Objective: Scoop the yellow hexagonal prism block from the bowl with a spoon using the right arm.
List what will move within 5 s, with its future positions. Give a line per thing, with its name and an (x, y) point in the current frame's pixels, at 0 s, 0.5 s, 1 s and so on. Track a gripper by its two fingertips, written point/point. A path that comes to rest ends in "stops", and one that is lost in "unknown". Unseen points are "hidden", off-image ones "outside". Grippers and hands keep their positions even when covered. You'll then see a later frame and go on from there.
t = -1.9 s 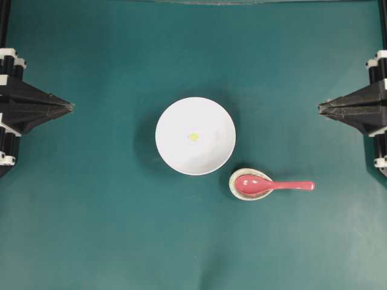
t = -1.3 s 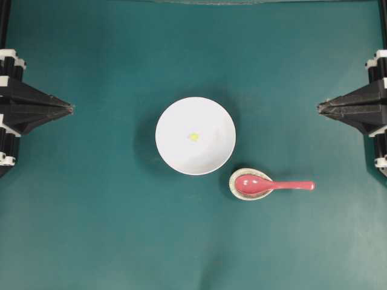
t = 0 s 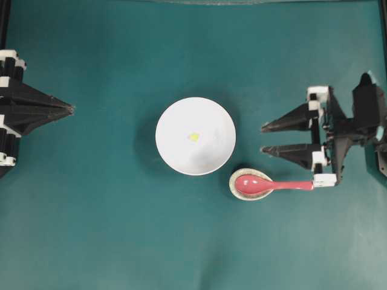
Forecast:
red spoon: (270, 185) (270, 185) (270, 185) (270, 185) (270, 185) (270, 185) (269, 184) (268, 178) (255, 159) (239, 137) (227, 130)
robot's right gripper: (268, 159)/(266, 122) (268, 186)/(266, 152) (277, 197)/(276, 165) (283, 199)/(282, 168) (285, 198)/(284, 169) (285, 198)/(284, 169) (284, 194)/(283, 174) (287, 191)/(285, 170) (269, 169)/(268, 147) (257, 138)/(257, 117) (236, 138)/(238, 119)

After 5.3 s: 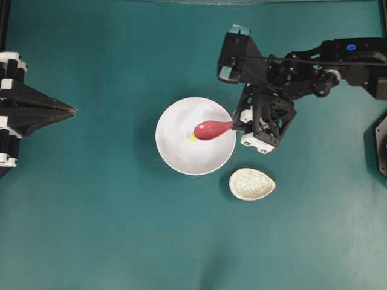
red spoon: (221, 128) (218, 130) (214, 132) (211, 134) (196, 127) (189, 123) (184, 113) (192, 110) (202, 109) (212, 109) (213, 107)
yellow hexagonal block: (193, 137) (190, 137) (187, 136) (184, 135) (170, 130) (166, 125) (161, 113) (170, 110) (182, 109) (195, 109) (196, 107)
robot's right gripper: (233, 132)/(237, 113) (235, 140)/(239, 121) (232, 141)/(236, 123) (218, 138)/(223, 120) (204, 132)/(209, 113) (195, 128)/(200, 109) (193, 121)/(198, 101) (213, 121)/(217, 99) (221, 124)/(224, 102) (235, 121)/(238, 98) (236, 120)/(238, 96)

